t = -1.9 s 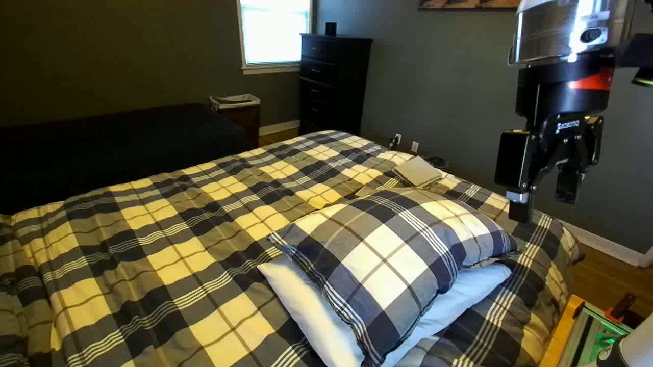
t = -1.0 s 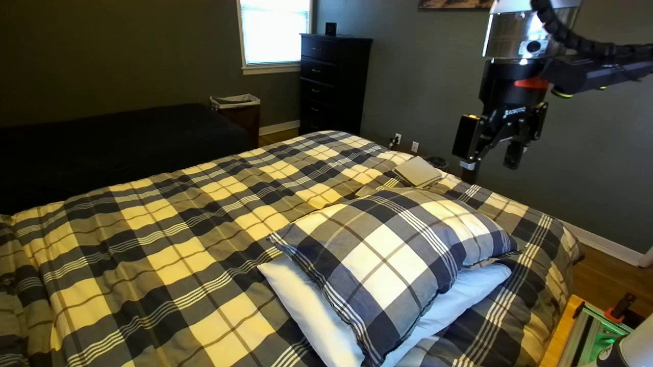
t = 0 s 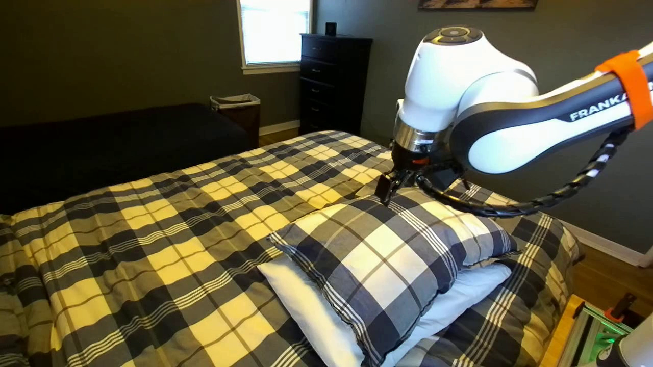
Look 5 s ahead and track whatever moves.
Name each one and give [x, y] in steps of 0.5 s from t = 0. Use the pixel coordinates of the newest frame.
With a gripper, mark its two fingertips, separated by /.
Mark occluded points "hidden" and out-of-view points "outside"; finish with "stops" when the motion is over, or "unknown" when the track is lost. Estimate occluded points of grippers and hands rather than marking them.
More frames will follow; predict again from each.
plaid pillow: [390, 259] [390, 259] [390, 259] [390, 259] [390, 259] [390, 262] [390, 264] [391, 263] [401, 250] [411, 236] [418, 230]
gripper: [409, 183]/[386, 203] [400, 209]/[378, 229] [409, 210]/[386, 225] [417, 202]/[390, 208] [424, 217]/[395, 219] [414, 230]/[388, 230] [402, 236]/[390, 236] [400, 230]/[399, 230] [418, 213]/[417, 214] [438, 187]/[436, 187] [447, 174]/[446, 174]

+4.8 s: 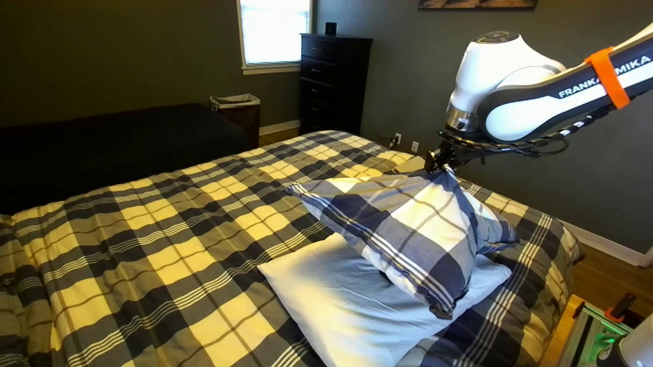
plaid pillow: [416, 228] [421, 232] [430, 225] [445, 201] [456, 179] [462, 167] [466, 168] [469, 170] [477, 174] [482, 174] [480, 165]
gripper: [446, 176]/[445, 176] [447, 174]/[446, 175] [458, 168]/[456, 168] [470, 145]/[469, 145] [483, 127]/[481, 127] [497, 116]/[495, 116] [504, 116]/[502, 116] [501, 120]/[500, 120] [504, 131]/[503, 132] [508, 128]/[507, 128] [502, 119]/[501, 120]

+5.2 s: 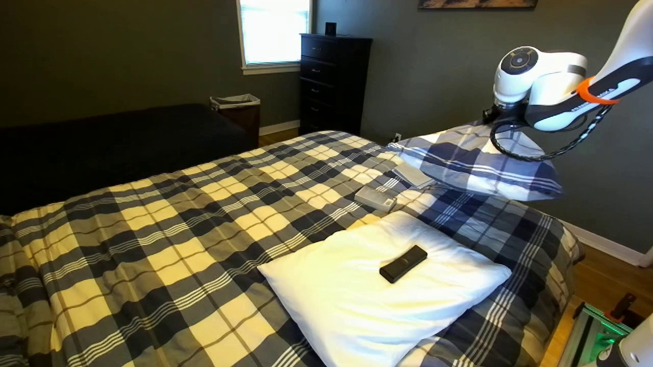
plaid pillow: [480, 162] [492, 163] [488, 159] [486, 159] [487, 161] [490, 162] [493, 170] [488, 204] [487, 211] stops
gripper: [504, 117]/[503, 118] [512, 119]/[511, 119] [516, 118]/[515, 118] [517, 118]/[516, 119] [515, 120]/[514, 120] [519, 122]/[518, 123] [523, 120]/[520, 121] [530, 106]/[511, 113] [538, 108]/[510, 119] [544, 112]/[513, 122] [530, 130]/[499, 136]

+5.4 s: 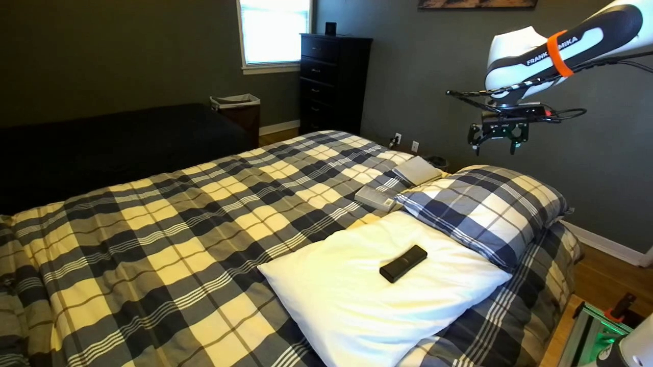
gripper: [511, 154]/[479, 155] [500, 168]/[468, 168] [502, 171]/[469, 171] [482, 206]/[449, 199] [454, 233]/[424, 220] [445, 253]/[415, 240] [434, 260]/[406, 246] [422, 264]/[395, 250] [418, 270]/[392, 257] [411, 269]/[396, 261] [411, 268]/[397, 260]

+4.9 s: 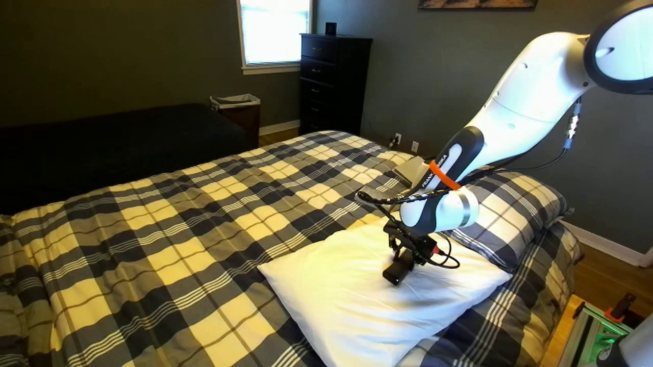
black remote control: [402, 265] [409, 255] [423, 245] [437, 237] [446, 233] [444, 228] [435, 214] [419, 193] [412, 185] [407, 183] [388, 183]
gripper: [411, 269]/[396, 261] [415, 262]/[401, 254] [430, 252]/[415, 244] [445, 246]/[429, 240] [455, 241]/[439, 234] [453, 236]/[437, 229] [443, 222]/[427, 216] [427, 198]/[412, 192] [418, 191]/[404, 185] [417, 190]/[402, 184] [395, 186]/[382, 181]

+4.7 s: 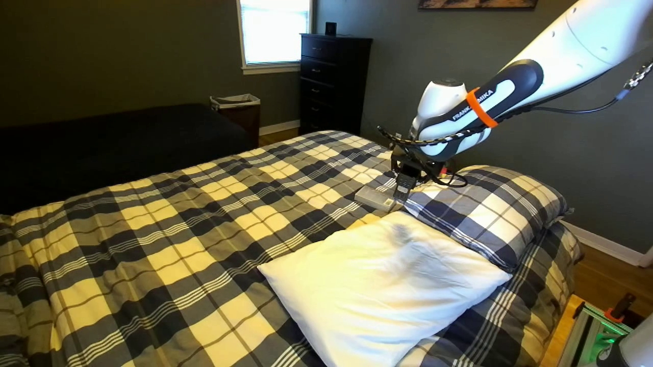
black remote control: [405, 182] [380, 183] [369, 188] [360, 195] [354, 208] [349, 219] stops
gripper: [412, 187]/[398, 182] [387, 187]/[374, 181] [372, 192]/[360, 187] [366, 197]/[355, 192] [363, 205]/[352, 200] [365, 200]/[347, 190] [390, 177]/[372, 168] [423, 170]/[403, 163] [449, 176]/[428, 171] [465, 184]/[443, 181] [472, 195]/[451, 193]

